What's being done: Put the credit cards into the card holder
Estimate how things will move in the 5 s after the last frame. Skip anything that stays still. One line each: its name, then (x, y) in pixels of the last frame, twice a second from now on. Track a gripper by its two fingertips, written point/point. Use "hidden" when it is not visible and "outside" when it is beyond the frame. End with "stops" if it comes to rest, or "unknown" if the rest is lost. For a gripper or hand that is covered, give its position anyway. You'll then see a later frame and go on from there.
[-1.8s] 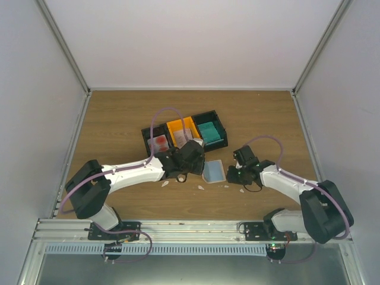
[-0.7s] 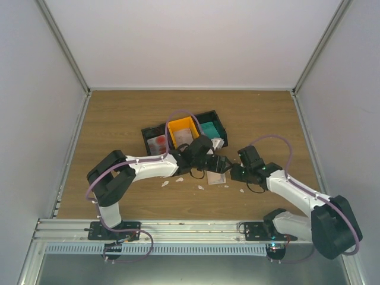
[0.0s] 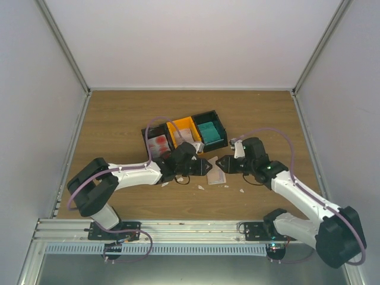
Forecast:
pink card holder: (216, 170) (216, 172) (217, 171) (217, 170) (223, 165) (222, 153) (221, 147) (221, 145) (219, 144) (209, 143) (204, 144)
robot's left gripper: (206, 166)/(212, 167) (201, 173)/(209, 172) (205, 173)/(214, 172) (213, 171)/(215, 171) (216, 164)/(218, 165) (222, 148)/(223, 151) (221, 147)/(221, 149) (218, 143)/(220, 149) (196, 141)/(209, 153) (188, 155)/(199, 150) (197, 150)/(200, 147)
robot's right gripper: (216, 162)/(221, 162) (218, 169)/(223, 170) (218, 171)/(224, 171) (217, 170)/(223, 170) (222, 151)/(235, 152) (231, 139)/(247, 142) (226, 147)/(237, 151) (228, 145)/(229, 146) (225, 147)/(226, 148) (215, 145)/(216, 146) (209, 144)/(209, 145)

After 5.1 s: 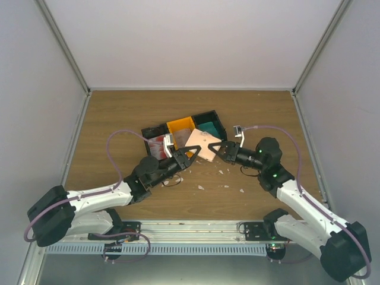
pink card holder: (203, 145) (197, 155) (209, 168) (216, 177) stops
robot's left gripper: (198, 148)/(199, 146) (192, 157)/(193, 156) (208, 176)/(209, 175) (207, 176)/(214, 176) (199, 178)/(208, 179) (203, 181)/(212, 181) stops
robot's right gripper: (209, 146)/(209, 147) (213, 157)/(220, 158) (221, 164)/(233, 165) (221, 172)/(232, 172) (220, 175)/(230, 174) (225, 169)/(230, 169) (225, 171)/(231, 171) (226, 172)/(231, 171) (228, 171)/(228, 171) (224, 171)/(230, 171) (224, 172)/(229, 172)

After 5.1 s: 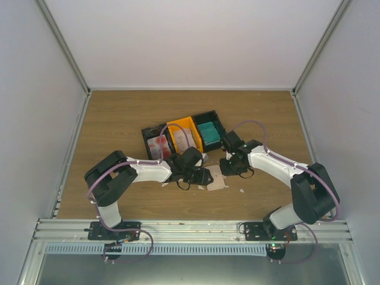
robot's right gripper: (225, 172)/(228, 172) (226, 172)/(226, 172) (219, 171)/(219, 171) (218, 173)/(218, 173) (218, 173)/(218, 173) (217, 173)/(217, 173) (216, 174)/(216, 174) (213, 175)/(213, 175) (213, 174)/(213, 174) (213, 179)/(214, 179) (219, 176)/(219, 176)

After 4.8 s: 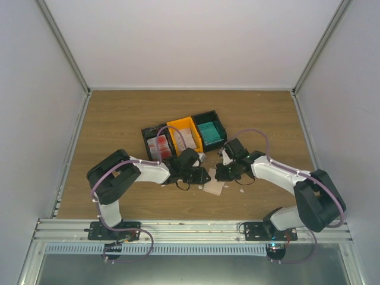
robot's right gripper: (216, 177)/(216, 177) (220, 178)/(220, 178) (221, 179)/(221, 179) (221, 180)/(221, 180) (220, 181)/(220, 181) (221, 181)/(221, 181) (220, 182)/(220, 182) (218, 185)/(218, 186) (215, 176)/(221, 177) (223, 186)/(225, 186) (223, 185)/(226, 185)

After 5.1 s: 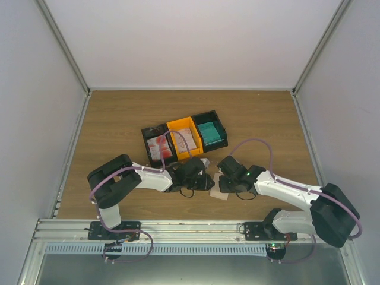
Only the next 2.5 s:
robot's left gripper: (209, 184)/(214, 184) (209, 184)/(214, 184) (209, 184)/(214, 184) (198, 178)/(209, 179) (174, 148)/(195, 153) (131, 137)/(155, 139)
robot's right gripper: (224, 185)/(226, 185) (224, 186)/(224, 186) (223, 186)/(223, 186) (222, 166)/(229, 166) (238, 143)/(259, 145) (279, 133)/(305, 139)

